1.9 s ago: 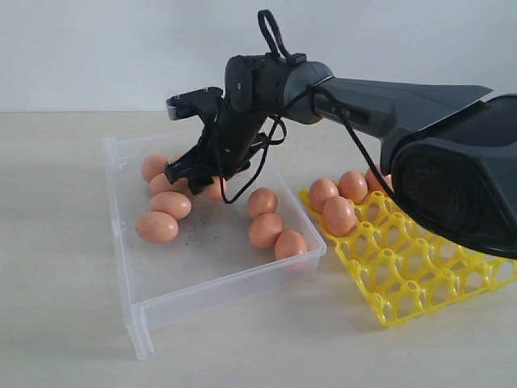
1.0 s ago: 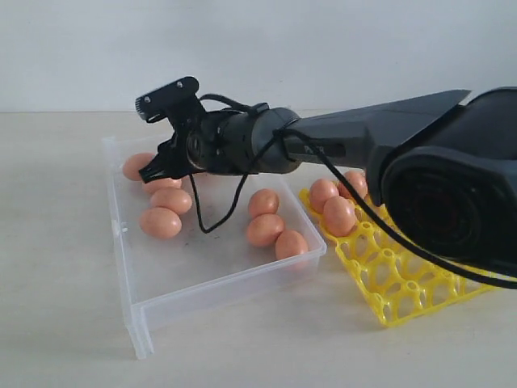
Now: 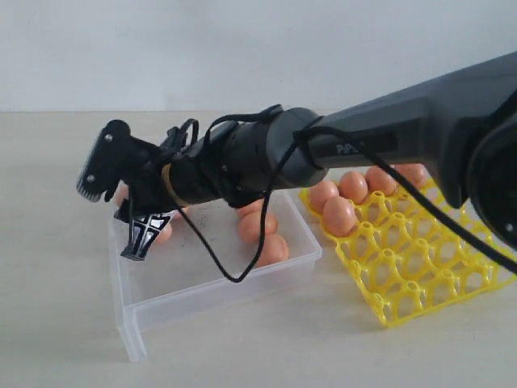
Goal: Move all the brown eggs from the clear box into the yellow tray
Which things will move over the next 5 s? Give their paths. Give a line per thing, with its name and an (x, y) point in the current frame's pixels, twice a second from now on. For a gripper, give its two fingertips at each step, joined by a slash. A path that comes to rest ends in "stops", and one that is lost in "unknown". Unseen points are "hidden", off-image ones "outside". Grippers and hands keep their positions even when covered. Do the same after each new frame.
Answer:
brown egg: hidden hidden hidden hidden hidden hidden (367, 161) (357, 193) (359, 195) (359, 197) (364, 199)
brown egg: (258, 227) (259, 229) (262, 231) (266, 234) (266, 233) (264, 229) stops
yellow egg tray: (408, 249) (408, 249) (408, 249) (408, 249) (408, 249) (408, 249) (408, 249) (406, 248) (398, 244) stops
robot's right gripper: (119, 214)/(131, 184) (157, 167)/(163, 136) (211, 122)/(225, 94) (294, 111)/(320, 90) (276, 130)/(300, 119) (282, 118)/(298, 97) (351, 160)/(379, 161) (340, 191)/(365, 178) (346, 199)/(371, 185) (341, 203)/(365, 190) (346, 199)/(374, 186)

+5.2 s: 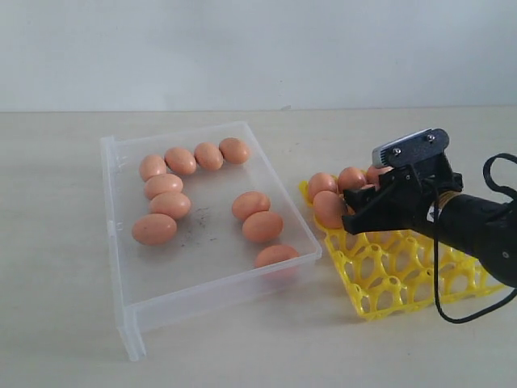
robot's right gripper: (347, 195)/(380, 181) (349, 170)/(362, 165) (320, 182)/(321, 182) (313, 190)/(313, 190) (336, 190)/(336, 190) (443, 147)/(443, 147) (503, 164)/(504, 164) (465, 164)/(466, 164) (463, 150)/(463, 150) (376, 136)/(376, 136) (263, 178)/(267, 175)

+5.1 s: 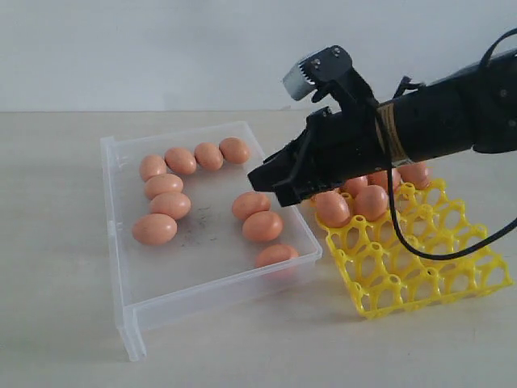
brown egg: (262, 226) (262, 226) (262, 226) (262, 226) hidden (261, 226) hidden hidden (286, 122) (366, 132) (396, 161)
brown egg: (250, 206) (250, 206) (250, 206) (250, 206) (250, 206) (247, 204) (225, 189) (214, 180) (225, 175) (243, 170) (244, 170)
robot's right gripper: (251, 180)/(264, 168) (242, 182)/(247, 164) (329, 127)/(329, 127) (284, 218)/(284, 217) (241, 241)/(243, 197) (262, 243)/(263, 204) (260, 240)/(265, 214) (236, 156)/(262, 146) (245, 140)/(273, 132) (391, 159)/(422, 160) (402, 187)/(426, 186)

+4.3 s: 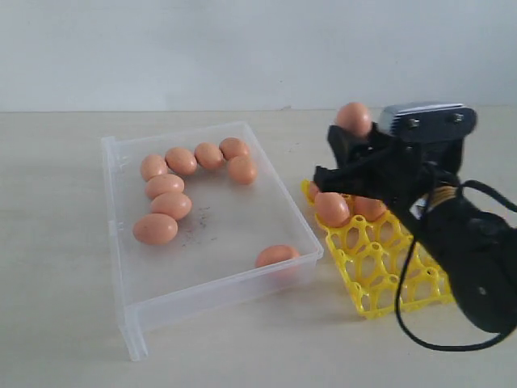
brown egg: (371, 202) (371, 202) (371, 202) (371, 202) (371, 202) (361, 209) (352, 216) (352, 216) hidden (352, 216) (352, 216)
brown egg: (354, 120) (384, 149) (414, 178) (414, 180) (410, 184) (397, 197) (387, 208) hidden hidden (387, 208) (387, 208)
yellow egg tray: (405, 244) (405, 244) (405, 244) (405, 244) (405, 244) (399, 251) (396, 257) stops
robot's right gripper: (335, 135)/(367, 131) (394, 189)/(419, 187) (398, 192)/(422, 188) (399, 197)/(424, 191) (395, 196)/(418, 190) (377, 212)/(398, 204) (371, 203)/(399, 191) (355, 179)/(356, 178) (286, 224)/(286, 224) (191, 224)/(191, 224) (176, 218)/(176, 218)

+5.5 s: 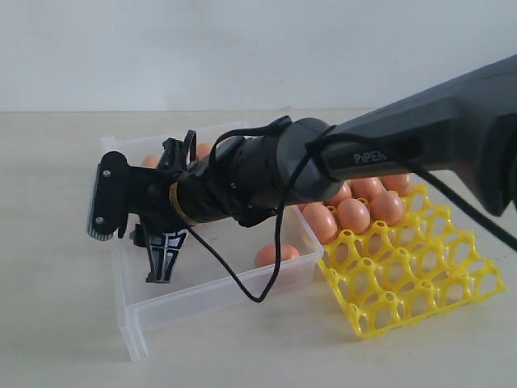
brown egg: (277, 258) (277, 258) (277, 258) (277, 258) (277, 258) (277, 258) hidden hidden (288, 213) (302, 155) (423, 173)
brown egg: hidden (147, 221) (140, 215) hidden (220, 223) (224, 212) (229, 216) (231, 223) (224, 220) (218, 210) (218, 210)
brown egg: hidden hidden hidden hidden (179, 180) (181, 184) hidden hidden (206, 200) (196, 185) (194, 183)
robot's right gripper: (134, 234)/(139, 201) (143, 232)/(149, 204) (132, 229)/(147, 205) (182, 170)/(189, 166) (204, 178)/(204, 178) (237, 219)/(273, 192) (269, 248)/(275, 208) (273, 286)/(274, 253) (220, 223)/(241, 202) (254, 169)/(282, 153) (428, 187)/(463, 185)

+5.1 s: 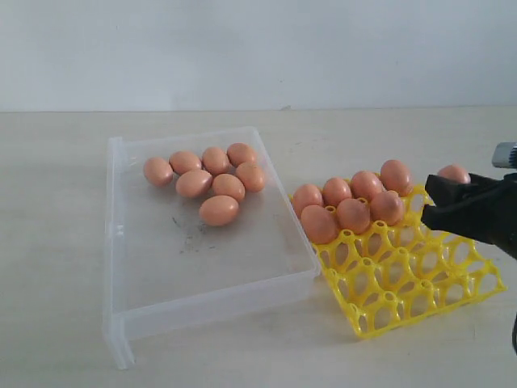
brown egg: (453, 181) (428, 195) (427, 199) (421, 203) (415, 208) stops
brown egg: (219, 210) (225, 218) (229, 229) (241, 251) (263, 276) (266, 271) (275, 256) (279, 251) stops
robot's right gripper: (429, 183)/(461, 181) (407, 198)/(432, 193) (408, 202)/(433, 195) (404, 207)/(427, 199) (395, 193)/(423, 184) (403, 177)/(434, 167) (416, 163)/(448, 157) (432, 126)/(439, 123) (435, 130)/(435, 130) (420, 127)/(420, 127) (268, 196)/(268, 196)

